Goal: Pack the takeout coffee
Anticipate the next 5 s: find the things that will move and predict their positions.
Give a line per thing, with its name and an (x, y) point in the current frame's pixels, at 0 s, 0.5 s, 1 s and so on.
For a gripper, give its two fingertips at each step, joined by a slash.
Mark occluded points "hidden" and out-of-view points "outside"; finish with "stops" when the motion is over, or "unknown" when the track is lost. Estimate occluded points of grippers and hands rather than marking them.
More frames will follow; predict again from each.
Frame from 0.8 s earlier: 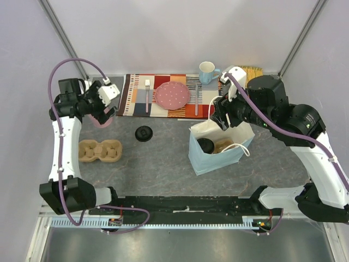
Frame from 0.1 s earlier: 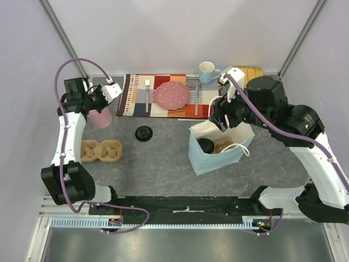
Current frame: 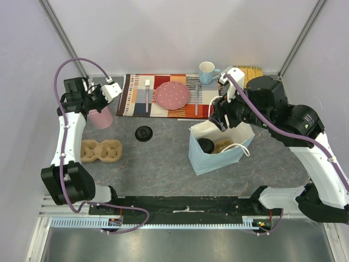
white paper-wrapped straw: hidden (100, 102) (122, 76) (184, 93) (224, 110) (231, 119) (231, 127) (225, 133) (219, 139) stops
robot's left gripper: (112, 98)/(112, 98) (103, 83)/(103, 83) (112, 57)/(112, 57) (189, 82)/(189, 82) (228, 99)/(228, 99) (239, 113)/(239, 113) (239, 114)/(239, 114) (239, 106)/(239, 121) (228, 91)/(231, 109) (143, 84)/(157, 95) (122, 128)/(139, 134)
robot's right gripper: (210, 117)/(221, 107) (206, 117)/(217, 107) (210, 101)/(226, 94) (251, 66)/(272, 68) (257, 69)/(278, 72) (254, 74)/(274, 77) (251, 77)/(270, 79) (249, 78)/(269, 79) (247, 77)/(267, 78) (278, 84)/(296, 92) (278, 115)/(295, 124)

